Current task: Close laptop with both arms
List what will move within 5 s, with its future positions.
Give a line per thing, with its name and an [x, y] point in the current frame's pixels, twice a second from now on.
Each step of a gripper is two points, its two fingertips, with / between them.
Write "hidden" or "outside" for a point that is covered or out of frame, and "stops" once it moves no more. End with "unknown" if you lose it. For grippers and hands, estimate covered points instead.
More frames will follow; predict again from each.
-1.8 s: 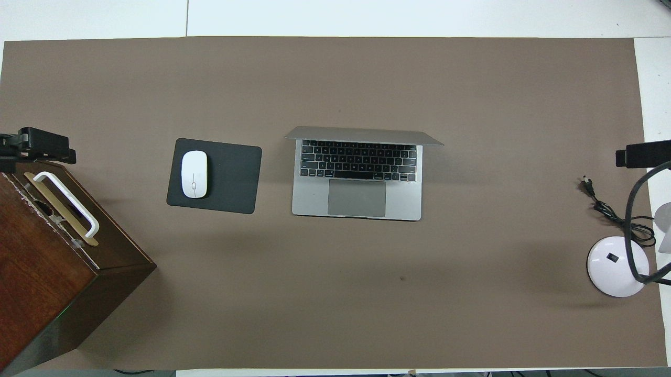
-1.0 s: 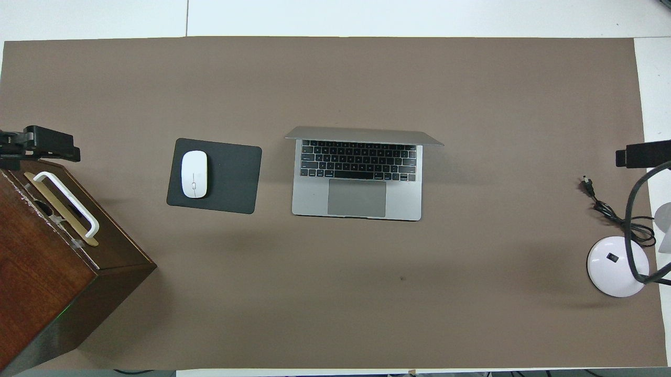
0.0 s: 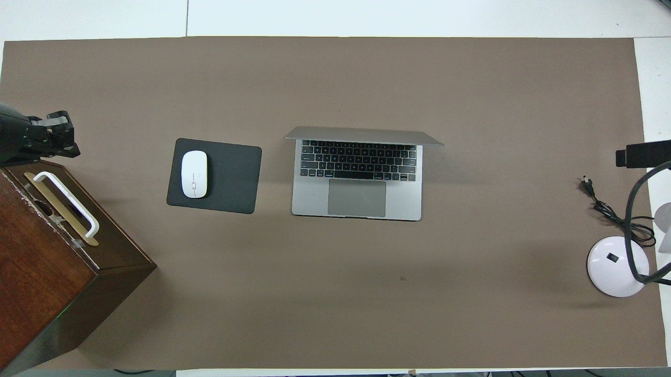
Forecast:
robot's left gripper: [74, 154]/[74, 154] [113, 175]/[113, 176] [150, 179]/[150, 179] [180, 182]/[181, 183] [225, 192]/[225, 192] [256, 199]/[257, 199] [286, 198]/[286, 198] [299, 196]/[299, 196] [307, 202]/[307, 202] stops
robot's right gripper: outside/[623, 157] outside/[631, 157] outside/[635, 157] [664, 167]/[600, 169] [653, 172]/[590, 175] [653, 174]/[590, 177] [630, 176]/[600, 177] [615, 169]/[614, 169] [603, 133]/[602, 133] [533, 110]/[533, 109] [464, 96]/[464, 96]

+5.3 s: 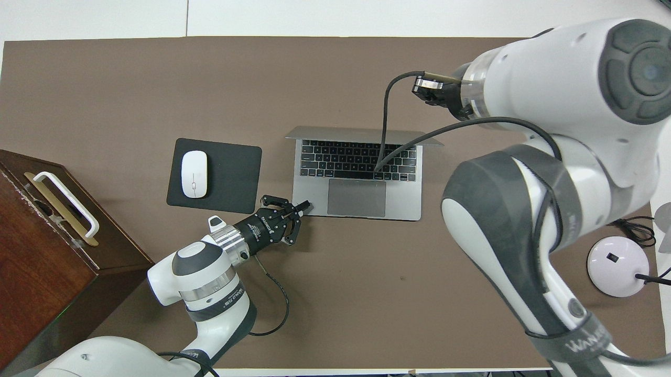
robot's right gripper: [430, 98]/[430, 98] [404, 88]/[404, 88] [377, 92]/[377, 92] [366, 107]/[365, 107] [361, 123]/[361, 123] [357, 137]/[357, 136] [355, 147]/[355, 147] [354, 155]/[354, 155] [352, 162]/[352, 162] [354, 168]/[353, 168] [353, 172]/[353, 172]

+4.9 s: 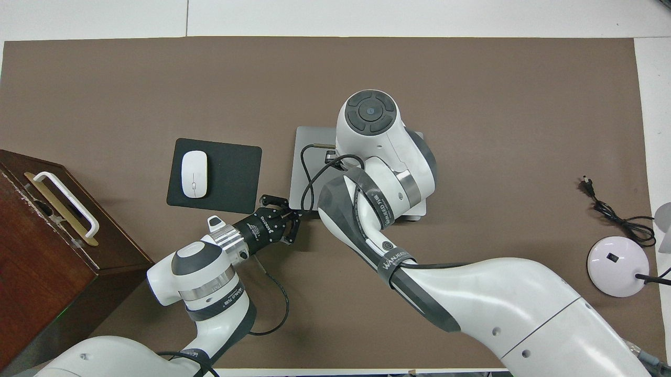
robot's left gripper: [304, 199]/[304, 199] [302, 198]/[302, 198] [302, 198]/[302, 198] [297, 194]/[297, 195] [293, 193]/[294, 193] [292, 191]/[293, 192] [291, 190]/[291, 190] [286, 185]/[286, 185] [283, 180]/[283, 181] [266, 161]/[266, 161] [243, 134]/[243, 134]
robot's right gripper: [353, 172]/[353, 172] [353, 172]/[353, 172] [356, 173]/[355, 173] [363, 162]/[362, 162] [410, 129]/[410, 129] [470, 113]/[469, 113] [520, 115]/[520, 115] [574, 129]/[574, 129] [630, 136]/[607, 139] [665, 133]/[596, 142] [664, 145]/[599, 150]

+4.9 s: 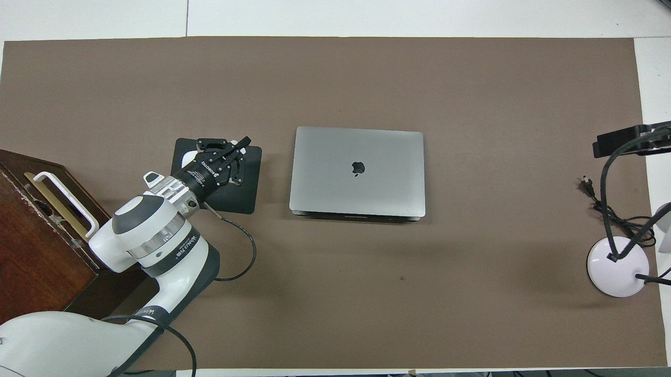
robot's left gripper: [246, 137]/[246, 138] [216, 98]/[216, 98] [162, 70]/[163, 71] [87, 32]/[87, 32] [83, 23]/[83, 23] [84, 70]/[84, 70] [74, 146]/[74, 146] [88, 214]/[80, 219] [107, 173]/[64, 201] [105, 151]/[57, 169] [99, 149]/[47, 166]
robot's right gripper: [665, 143]/[599, 149] [660, 147]/[596, 153] [661, 149]/[597, 154] [664, 151]/[600, 156] [664, 153]/[600, 157] [662, 156]/[598, 161] stops

